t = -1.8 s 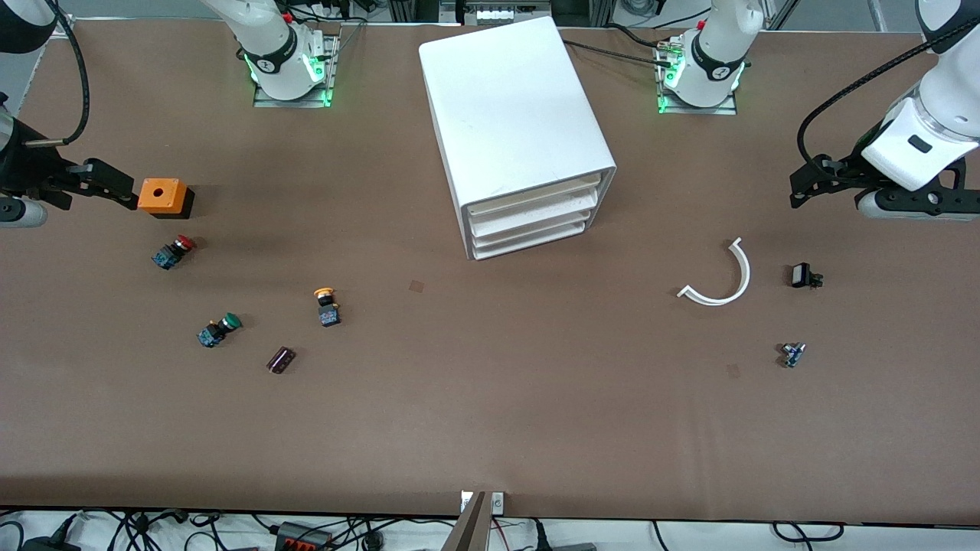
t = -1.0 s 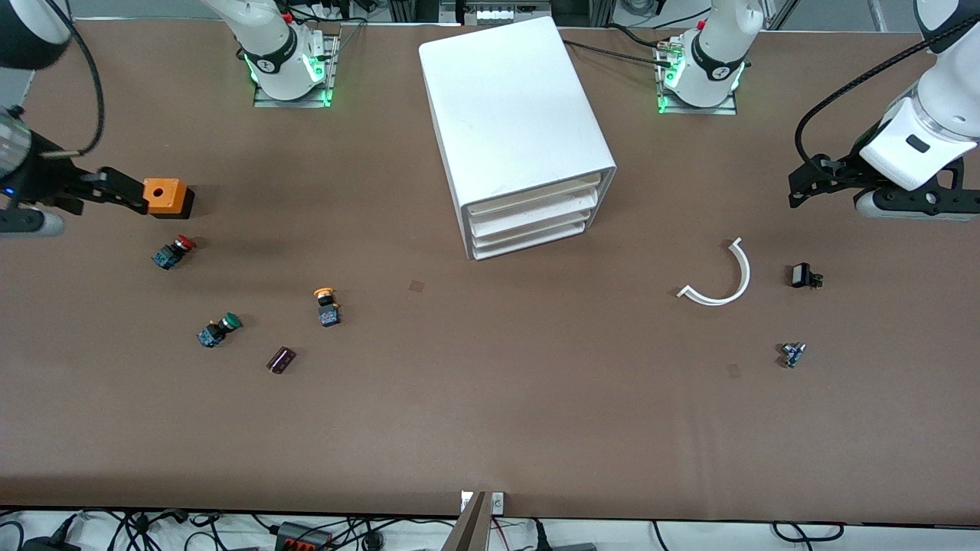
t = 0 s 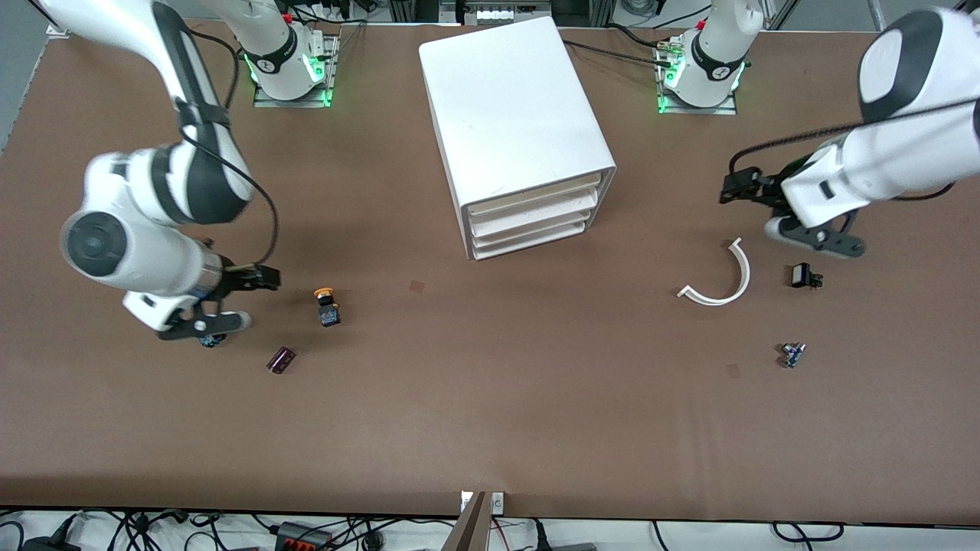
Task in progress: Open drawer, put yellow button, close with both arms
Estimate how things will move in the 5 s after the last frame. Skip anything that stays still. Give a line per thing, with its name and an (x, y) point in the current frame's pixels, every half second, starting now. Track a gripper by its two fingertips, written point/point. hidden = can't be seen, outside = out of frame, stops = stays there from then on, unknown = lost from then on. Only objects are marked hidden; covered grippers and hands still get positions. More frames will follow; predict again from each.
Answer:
yellow push button: (326, 306) (326, 306) (326, 306) (326, 306) (326, 306) (325, 313) (314, 318) (331, 300) (361, 282) hidden hidden
white plastic drawer: (531, 196) (531, 196) (531, 196) (531, 196) (531, 196) (531, 196) (533, 205) (536, 218) (539, 226) stops
robot's left gripper: (722, 198)/(769, 213) (650, 195)/(681, 214) (597, 191)/(612, 214) (579, 189)/(583, 209) (574, 179)/(572, 194) (571, 183)/(570, 187) (574, 202)/(573, 206) (578, 243)/(579, 247) (582, 258)/(585, 270) (624, 254)/(642, 273) (680, 239)/(724, 251)
robot's right gripper: (223, 292)/(270, 285) (277, 314)/(320, 305) (296, 315)/(336, 305) (306, 315)/(346, 306) (320, 313)/(339, 308) (319, 326)/(337, 322) (302, 328)/(323, 323) (307, 323)/(330, 317) (388, 287)/(411, 280) (482, 249)/(505, 243) (514, 246)/(536, 240)

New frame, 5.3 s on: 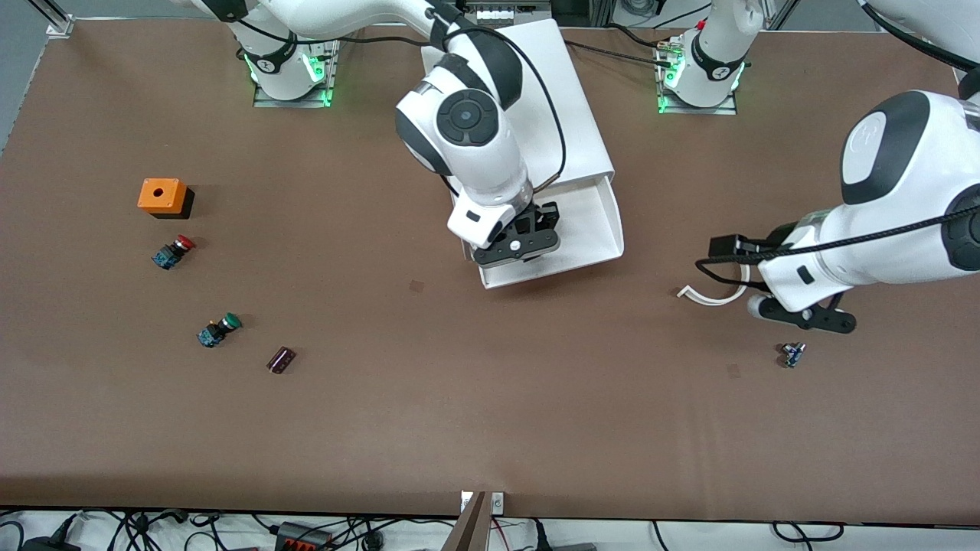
white plastic drawer: (542, 231) (542, 231) (542, 231) (542, 231) (542, 231) (540, 226) (535, 213) (531, 200) stops
robot's left gripper: (713, 254)/(765, 264) (714, 274)/(766, 275) (708, 276)/(760, 273) (634, 302)/(682, 294) (545, 294)/(590, 287) (529, 277)/(573, 269) (516, 234)/(560, 228) (513, 216)/(557, 210) (532, 232)/(577, 226) (617, 271)/(669, 265) (751, 259)/(811, 262)
robot's right gripper: (516, 247)/(537, 242) (523, 238)/(551, 230) (498, 242)/(548, 233) (348, 310)/(403, 309) (200, 316)/(257, 319) (123, 306)/(179, 310) (60, 268)/(120, 273) (32, 225)/(96, 228) (59, 207)/(120, 210) stops

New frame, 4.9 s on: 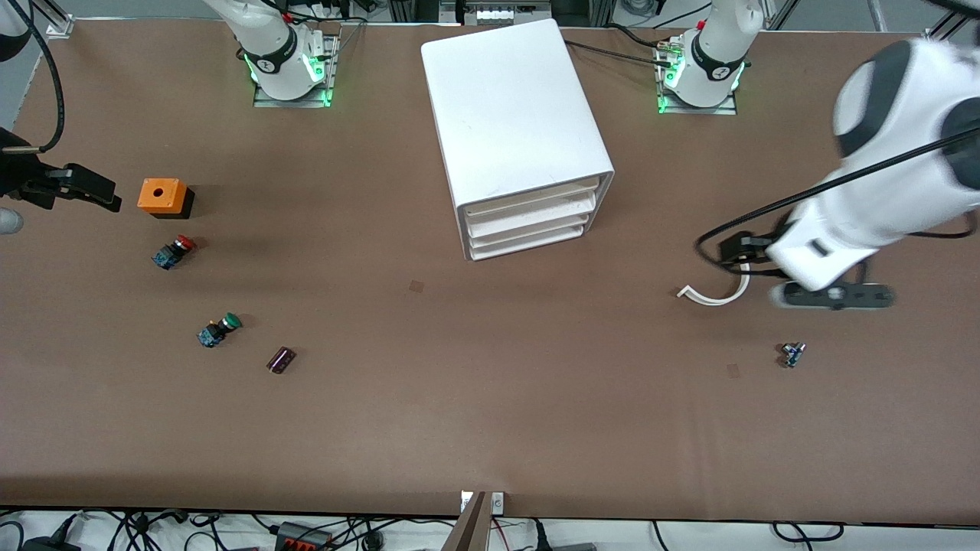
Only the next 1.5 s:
robot's left gripper: (725, 263)/(784, 264) (800, 227)/(861, 230) (766, 210)/(823, 214) (772, 213)/(830, 217)

